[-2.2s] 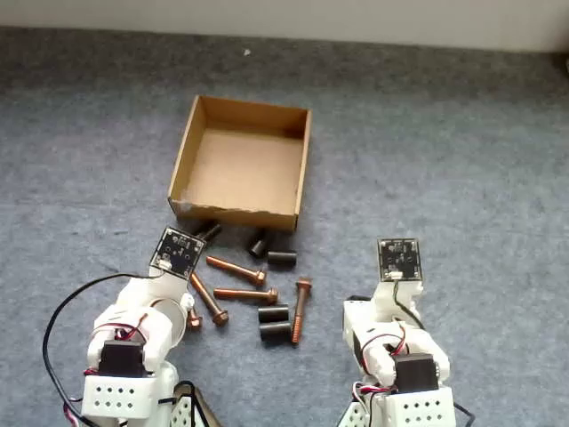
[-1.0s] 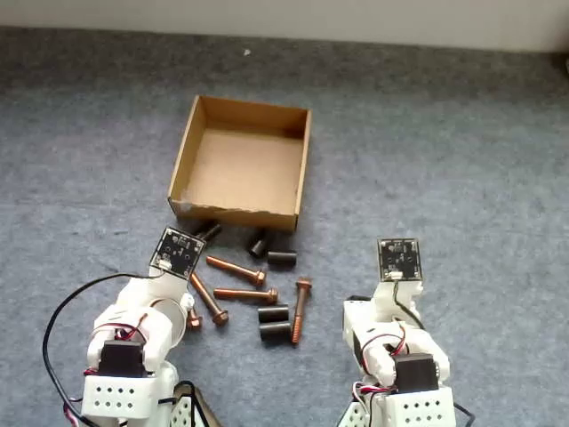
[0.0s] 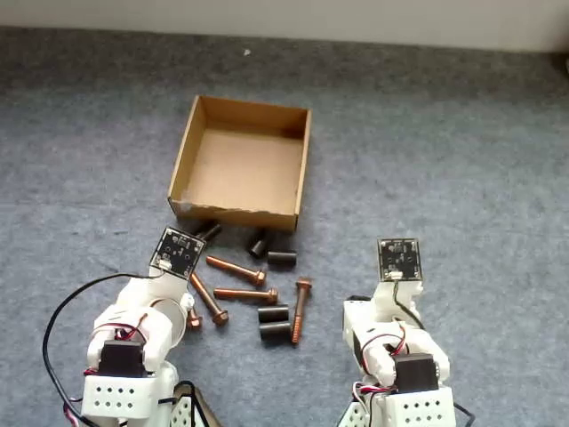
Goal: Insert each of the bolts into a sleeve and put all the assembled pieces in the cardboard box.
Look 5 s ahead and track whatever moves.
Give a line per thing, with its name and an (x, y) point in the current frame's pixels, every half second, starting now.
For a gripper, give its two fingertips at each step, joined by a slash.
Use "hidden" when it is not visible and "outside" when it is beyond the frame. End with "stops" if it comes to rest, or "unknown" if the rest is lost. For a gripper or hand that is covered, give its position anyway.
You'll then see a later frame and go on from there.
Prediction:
left gripper: (160, 301)/(171, 304) (147, 298)/(158, 301) (134, 295)/(145, 297) (121, 292)/(132, 294) (121, 292)/(132, 294) (121, 292)/(132, 294) (121, 292)/(132, 294) (145, 269)/(160, 286) (168, 246)/(188, 279) (194, 246)/(212, 282) (220, 261)/(233, 293)
right gripper: (366, 302)/(395, 302) (346, 289)/(375, 283) (325, 276)/(354, 263) (305, 263)/(334, 244) (272, 279)/(298, 254) (274, 270)/(291, 252) (276, 264)/(290, 250) (323, 262)/(339, 253) (370, 260)/(388, 256) (392, 260)/(411, 260) (396, 263)/(415, 264)

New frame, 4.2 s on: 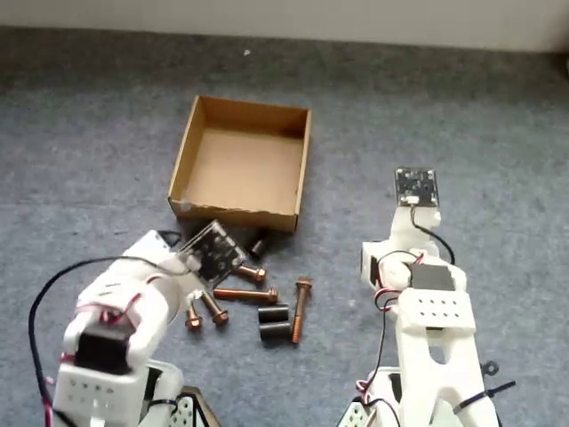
black sleeve: hidden hidden hidden hidden hidden hidden (324, 238) (275, 254) (238, 263) stops
copper bolt: (246, 294) hidden hidden hidden hidden hidden (202, 206) (199, 198) (203, 195) (212, 217) (212, 232)
left gripper: (178, 237)/(199, 276) (204, 252)/(220, 287) (231, 267)/(242, 298) (252, 288)/(255, 300) (231, 259)/(238, 269) (214, 231)/(225, 238) (201, 202)/(220, 207) (194, 182)/(217, 184) (198, 179)/(222, 179) (206, 200)/(233, 202) (203, 214)/(232, 217)
right gripper: (389, 259)/(408, 257) (394, 262)/(412, 261) (398, 264)/(416, 265) (400, 266)/(419, 268) (394, 262)/(413, 262) (373, 254)/(392, 253) (329, 242)/(351, 239) (261, 255)/(284, 246) (223, 268)/(244, 250) stops

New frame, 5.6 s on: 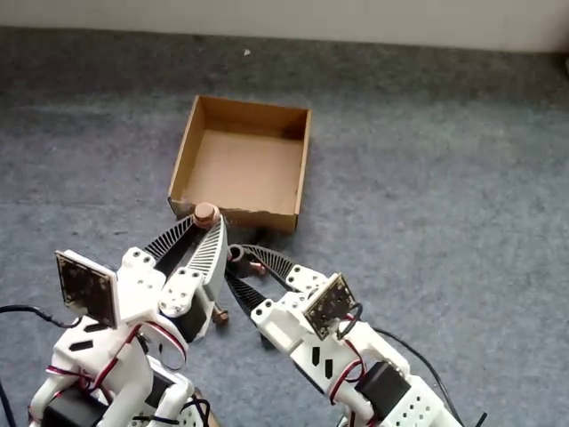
black sleeve: (237, 260) (237, 262) (237, 264) (250, 257) (263, 250) (269, 213) (275, 176) (279, 147) hidden hidden hidden
copper bolt: (204, 234) (213, 234) (222, 234) (243, 243) (263, 252) (269, 216) (275, 179) (280, 153) (284, 165) hidden hidden
left gripper: (194, 216)/(221, 218) (204, 217)/(230, 219) (213, 217)/(239, 221) (212, 230)/(257, 250) (211, 244)/(275, 280) (178, 256)/(230, 280) (146, 269)/(185, 280) (120, 279)/(150, 280) stops
right gripper: (223, 266)/(243, 246) (223, 270)/(243, 249) (223, 274)/(243, 251) (236, 260)/(258, 243) (248, 246)/(273, 235) (254, 211)/(280, 202) (261, 176)/(286, 170) (267, 151)/(293, 147) (270, 168)/(297, 163) (274, 226)/(306, 217) (272, 286)/(305, 271)

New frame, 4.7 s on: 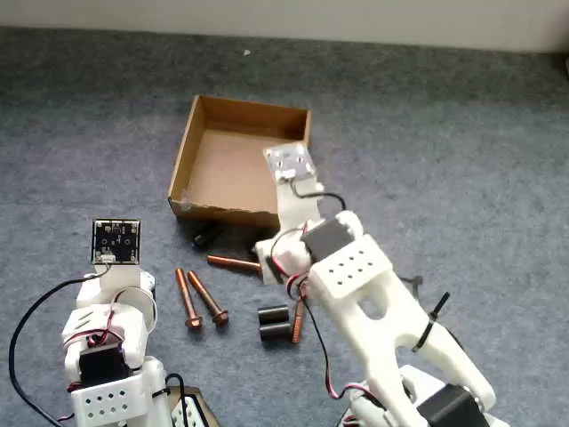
black sleeve: (274, 313) (274, 313) (276, 314) (280, 315) (285, 316) (311, 287) (344, 251) (377, 215) (386, 207) (390, 207) (392, 207)
left gripper: (123, 280)/(151, 282) (123, 280)/(151, 282) (123, 280)/(151, 282) (123, 280)/(151, 282) (123, 280)/(151, 282) (148, 272)/(171, 282) (180, 263)/(196, 283) (211, 253)/(221, 283) (227, 249)/(235, 279) (237, 246)/(245, 274) (245, 249)/(250, 264)
right gripper: (276, 261)/(310, 249) (269, 303)/(301, 286) (269, 320)/(297, 302) (273, 320)/(296, 305) (277, 320)/(295, 308) (303, 290)/(321, 284) (335, 252)/(353, 252) (367, 214)/(386, 221) (376, 206)/(395, 214) (380, 206)/(399, 214) (381, 206)/(400, 214)

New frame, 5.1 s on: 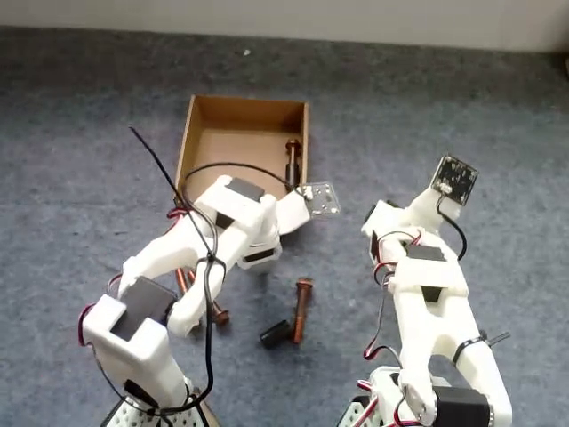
black sleeve: (392, 207) (393, 204) (359, 214) (299, 238) (264, 250) (252, 258) (254, 257) (255, 255) (271, 245) (293, 234) (283, 194)
copper bolt: hidden hidden hidden (218, 188) (222, 199) (232, 215) (242, 228) (251, 245) (271, 246) (293, 237) (283, 197)
left gripper: (246, 250)/(250, 262) (242, 232)/(247, 242) (227, 210)/(237, 220) (215, 184)/(234, 191) (216, 184)/(241, 187) (225, 198)/(252, 202) (234, 209)/(260, 216) (243, 221)/(272, 234) (211, 222)/(251, 237) (137, 250)/(176, 252) (121, 273)/(157, 267)
right gripper: (381, 206)/(400, 214) (382, 202)/(401, 211) (346, 214)/(369, 218) (284, 240)/(309, 235) (250, 255)/(272, 241) (239, 266)/(259, 245) (242, 265)/(262, 243) (244, 262)/(265, 241) (257, 246)/(282, 233) (278, 230)/(304, 224) (269, 194)/(295, 189)

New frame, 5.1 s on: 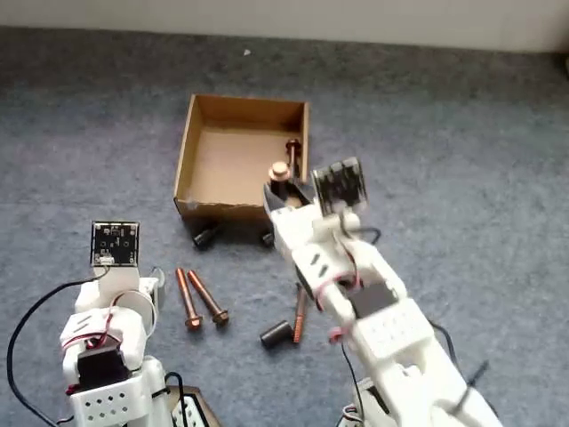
black sleeve: (279, 185) (271, 158) hidden (274, 169) hidden hidden hidden (274, 168) stops
copper bolt: (279, 188) (272, 164) (273, 175) (274, 173) hidden hidden hidden (274, 171) stops
black sleeve: (275, 235) (275, 235) (275, 235) (275, 235) hidden hidden hidden (296, 241) (330, 242) (372, 227) (393, 221)
left gripper: (122, 276)/(157, 269) (123, 278)/(159, 270) (123, 278)/(159, 270) (123, 278)/(159, 270) (123, 278)/(159, 270) (123, 278)/(159, 271) (123, 278)/(160, 272) (123, 278)/(160, 272) (121, 272)/(158, 267) (141, 259)/(186, 268) (207, 268)/(248, 291)
right gripper: (266, 186)/(292, 181) (260, 164)/(282, 159) (268, 170)/(288, 166) (271, 225)/(302, 216) (256, 239)/(289, 236) (265, 237)/(292, 237) (274, 234)/(295, 239) (288, 237)/(307, 243) (322, 239)/(341, 243) (366, 223)/(383, 230) (387, 215)/(404, 225)

